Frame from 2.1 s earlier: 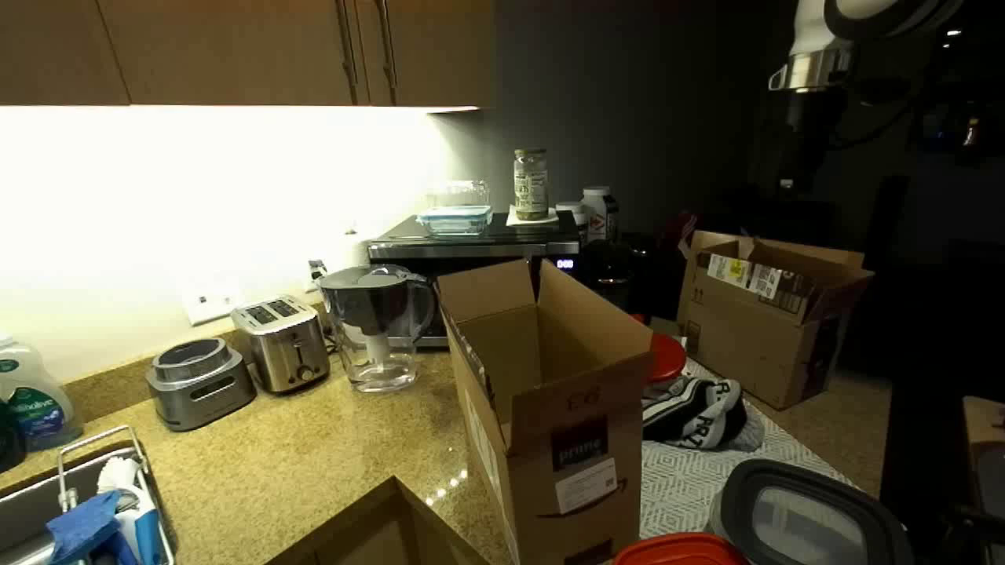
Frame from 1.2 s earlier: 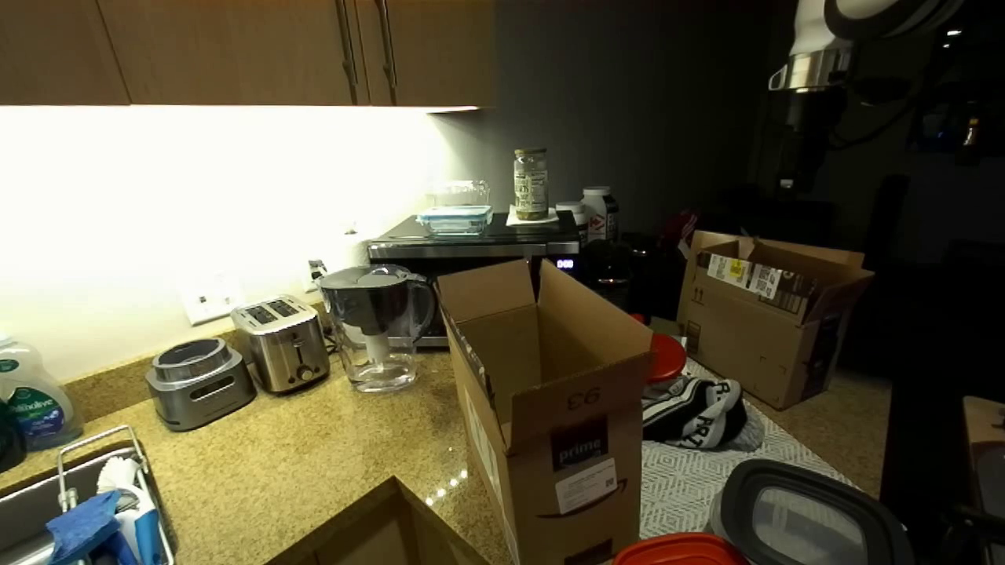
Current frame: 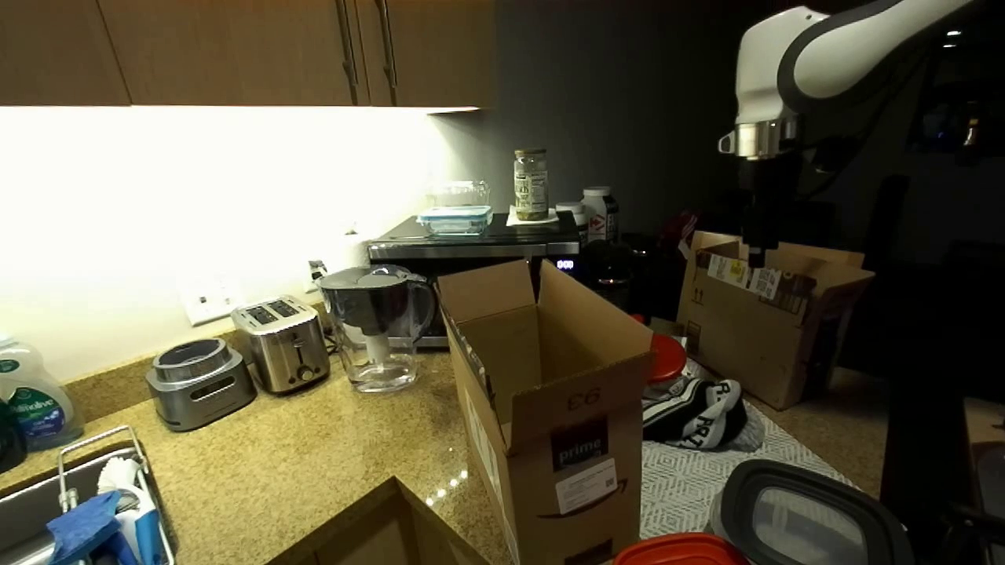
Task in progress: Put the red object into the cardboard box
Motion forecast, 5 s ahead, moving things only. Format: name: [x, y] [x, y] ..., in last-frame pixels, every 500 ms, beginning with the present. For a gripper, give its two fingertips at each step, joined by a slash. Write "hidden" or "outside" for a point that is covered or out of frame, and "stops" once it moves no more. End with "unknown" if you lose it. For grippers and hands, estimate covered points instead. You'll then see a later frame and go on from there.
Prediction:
robot gripper: [755, 267]/[763, 256] [739, 293]/[745, 279] [723, 312]/[730, 299] [704, 332]/[712, 318] [685, 344]/[696, 330] [663, 340]/[680, 329] [634, 344]/[660, 336] [610, 353]/[640, 347] [598, 362]/[630, 355] [593, 363]/[623, 358] [594, 359]/[613, 356]

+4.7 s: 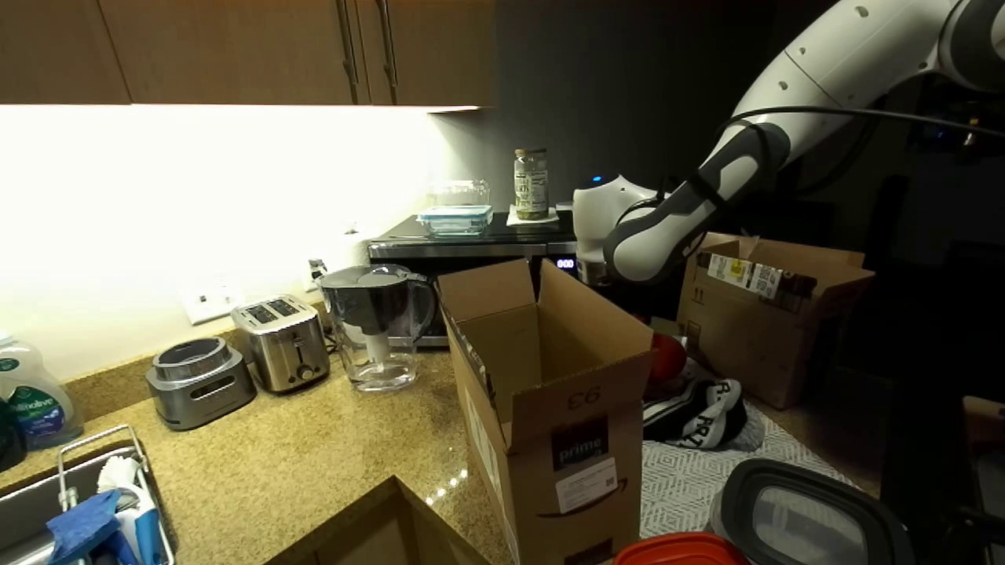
red oven mitt: hidden hidden hidden hidden [616, 336] [643, 306] [670, 277] [700, 254] [724, 239] [752, 231] [775, 227]
robot gripper: [590, 361]/[619, 356] [598, 358]/[608, 356] [603, 345]/[612, 344] [608, 332]/[617, 330] [612, 319]/[622, 317] [643, 285]/[653, 283] [674, 251]/[684, 249] [705, 226]/[714, 224] [731, 212]/[741, 210] [762, 206]/[771, 204] [784, 203]/[793, 201]

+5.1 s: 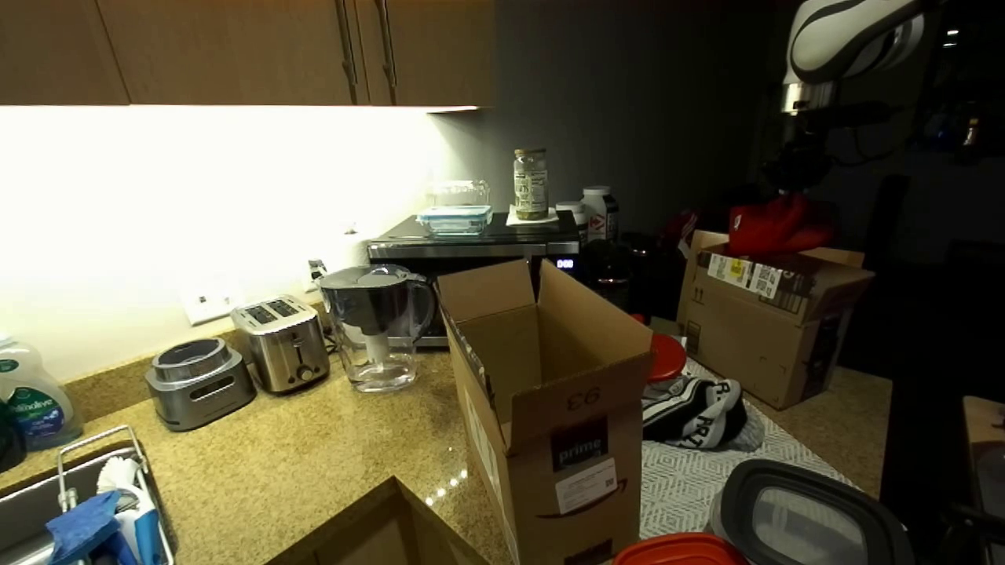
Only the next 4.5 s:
red oven mitt: [780, 226] [785, 226] [801, 243] [802, 259] [784, 265] hidden hidden hidden hidden hidden
robot gripper: [788, 202]/[798, 201] [791, 202]/[801, 201] [804, 218]/[813, 217] [800, 234]/[809, 233] [777, 245]/[790, 245] [753, 253]/[783, 254] [741, 255]/[777, 258] [714, 263]/[749, 260] [708, 278]/[738, 269] [718, 295]/[741, 281]

